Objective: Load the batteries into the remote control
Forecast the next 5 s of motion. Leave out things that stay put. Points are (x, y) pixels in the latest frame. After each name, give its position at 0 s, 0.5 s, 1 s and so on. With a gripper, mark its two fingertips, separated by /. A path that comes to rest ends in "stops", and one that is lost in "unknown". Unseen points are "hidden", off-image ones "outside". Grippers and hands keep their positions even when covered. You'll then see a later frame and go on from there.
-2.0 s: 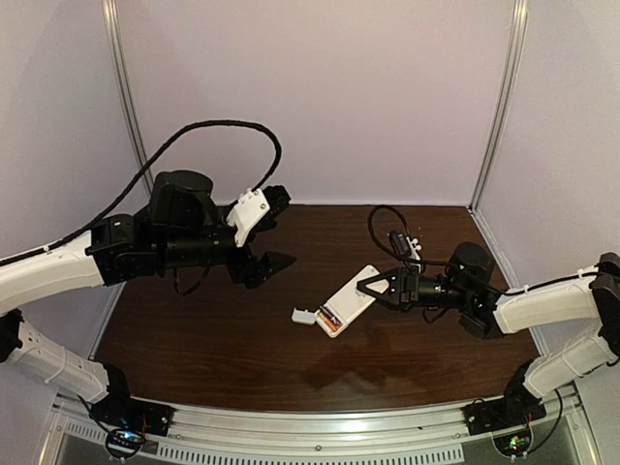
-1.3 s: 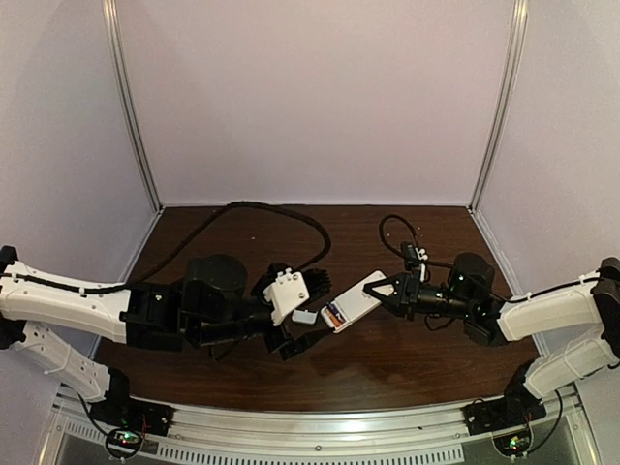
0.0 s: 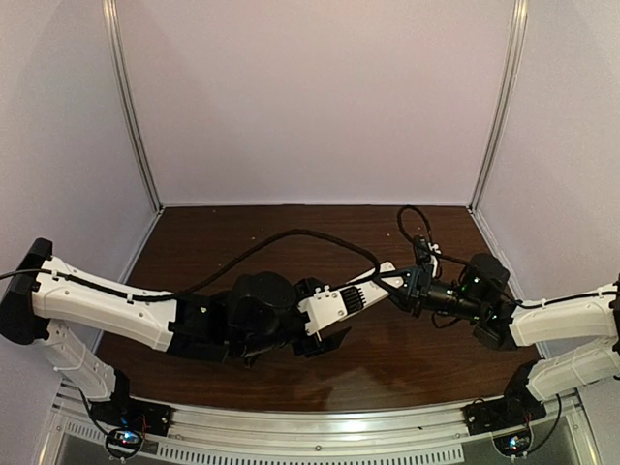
white remote control: (363, 292) (363, 293) (363, 293) (363, 293) (363, 294) (364, 294) (365, 293) (366, 293) (374, 294) (380, 298) (381, 300)
orange battery: hidden hidden hidden hidden hidden hidden hidden (338, 304) (348, 307) (355, 313) (356, 316)
dark purple battery: hidden hidden hidden hidden hidden hidden hidden (346, 301) (354, 304) (360, 310) (361, 313)
left gripper: (352, 327)/(333, 294) (352, 325)/(334, 295) (351, 323)/(335, 296) (350, 320)/(337, 298) (352, 319)/(339, 298) (349, 318)/(339, 299) (347, 317)/(338, 300) (345, 316)/(338, 301) (322, 290)/(307, 272) (323, 291)/(306, 270) (350, 309)/(338, 292)
right gripper: (374, 278)/(379, 284) (374, 279)/(379, 285) (374, 279)/(379, 285) (374, 279)/(379, 285) (375, 280)/(380, 286) (376, 279)/(381, 285) (377, 279)/(382, 284) (378, 278)/(383, 284) (383, 280)/(388, 285) (387, 284)/(391, 289) (387, 286)/(391, 290)

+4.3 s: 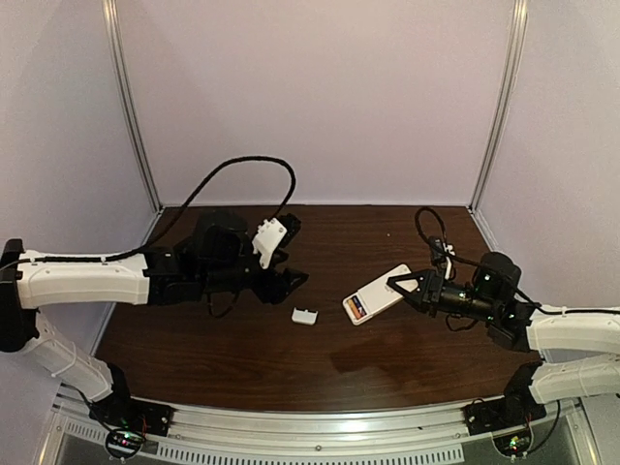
white remote control: (379, 294) (381, 301) (381, 299) (381, 297) (381, 297) (381, 297) (380, 299) (380, 301) (380, 302) (359, 324) (337, 349)
left gripper: (309, 276)/(289, 256) (338, 304)/(324, 283) (360, 314)/(351, 300) (360, 312)/(356, 307) (359, 308)/(356, 304) (357, 304)/(355, 301) (365, 305)/(359, 298) (381, 309)/(366, 293) (392, 311)/(371, 290) (369, 334)/(355, 313) (344, 359)/(336, 336)
right gripper: (387, 281)/(390, 286) (387, 287)/(391, 291) (386, 285)/(390, 289) (386, 282)/(389, 287) (386, 282)/(390, 287) (386, 283)/(390, 288) (386, 284)/(390, 289) (386, 287)/(390, 292) (386, 288)/(389, 293) (398, 278)/(404, 289) (413, 268)/(422, 286)

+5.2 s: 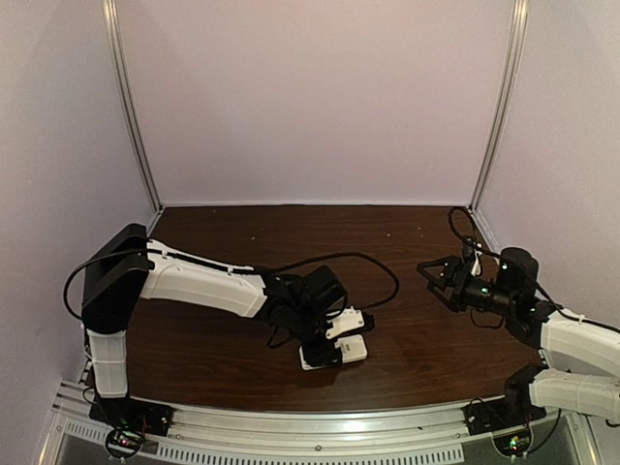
white battery cover: hidden hidden (304, 317) (304, 317) (312, 302) (333, 261) (336, 276) (335, 285) (335, 290) (333, 295) (326, 300)
left gripper: (340, 362)/(334, 339) (339, 360)/(333, 337) (320, 333)/(316, 314) (303, 317)/(302, 302) (310, 310)/(310, 298) (328, 270)/(329, 265) (323, 290)/(326, 284) (317, 299)/(320, 294) (316, 304)/(319, 298) (315, 313)/(315, 302) (309, 325)/(305, 306)
right gripper: (417, 266)/(427, 286) (421, 260)/(426, 269) (421, 259)/(422, 263) (418, 263)/(418, 267) (416, 259)/(417, 264) (415, 243)/(414, 251) (387, 238)/(400, 259) (360, 256)/(376, 286) (346, 272)/(356, 304) (339, 282)/(344, 307) (331, 291)/(335, 308)

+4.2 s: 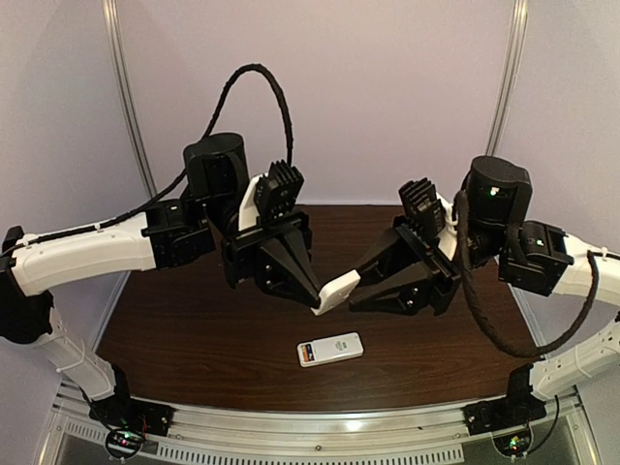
white battery cover: (336, 292) (330, 297) (323, 303) (317, 308) (311, 317) (310, 319) (311, 322) (305, 331) (301, 343) (301, 350) (300, 354)
left gripper: (318, 306)/(321, 300) (312, 318)/(311, 304) (307, 330)/(301, 308) (301, 343)/(291, 312) (306, 342)/(301, 315) (312, 340)/(306, 317) (309, 338)/(306, 324) (303, 345)/(301, 338) (300, 355)/(297, 347) (300, 360)/(295, 351) (301, 364)/(295, 354)
right gripper: (343, 276)/(350, 306) (335, 286)/(340, 307) (328, 296)/(330, 309) (320, 306)/(321, 310) (316, 313)/(317, 318) (316, 316)/(317, 321) (315, 318)/(316, 323) (326, 305)/(326, 310) (334, 300)/(334, 306) (333, 311)/(334, 315) (330, 322)/(331, 326)

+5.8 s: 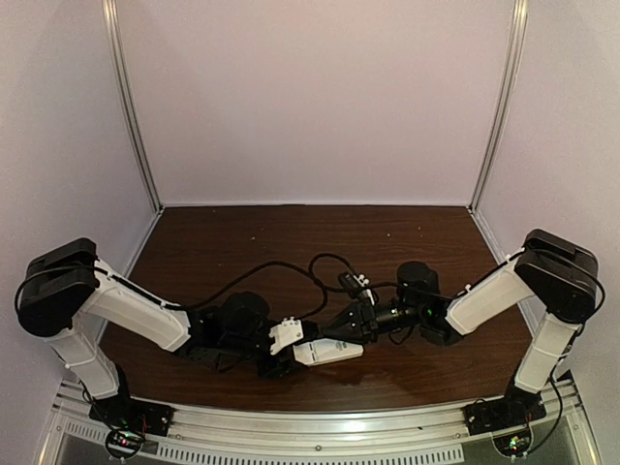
left gripper: (304, 365)/(297, 354) (306, 366)/(299, 355) (306, 366)/(299, 355) (309, 367)/(298, 344) (302, 375)/(292, 345) (301, 375)/(292, 346) (302, 375)/(294, 347) (301, 371)/(294, 345) (301, 363)/(295, 341) (306, 361)/(300, 340) (308, 362)/(302, 340)

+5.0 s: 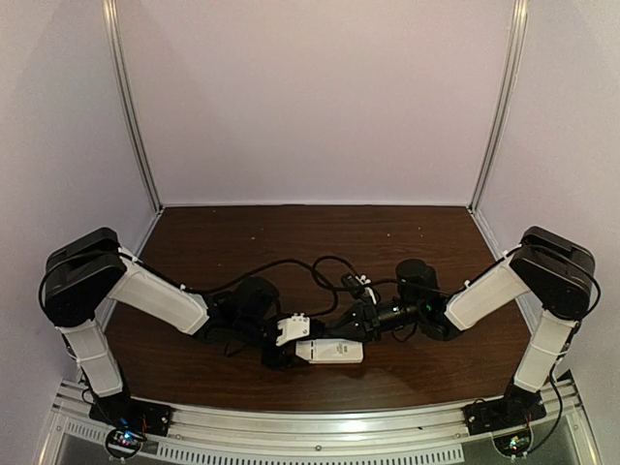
left gripper: (308, 362)/(302, 340) (304, 362)/(297, 339) (301, 344)/(296, 340) (300, 345)/(297, 342) (306, 344)/(303, 341) (312, 343)/(309, 340) (314, 346)/(311, 343) (310, 337)/(307, 334) (297, 334)/(295, 331) (301, 343)/(299, 340) (305, 349)/(303, 346)
right gripper: (326, 330)/(327, 334) (327, 328)/(328, 332) (328, 326)/(329, 330) (330, 326)/(331, 330) (331, 326)/(332, 330) (333, 326)/(334, 330) (336, 318)/(337, 322) (343, 310)/(346, 314) (360, 325)/(362, 330) (362, 337)/(364, 341) (361, 345)/(363, 349)

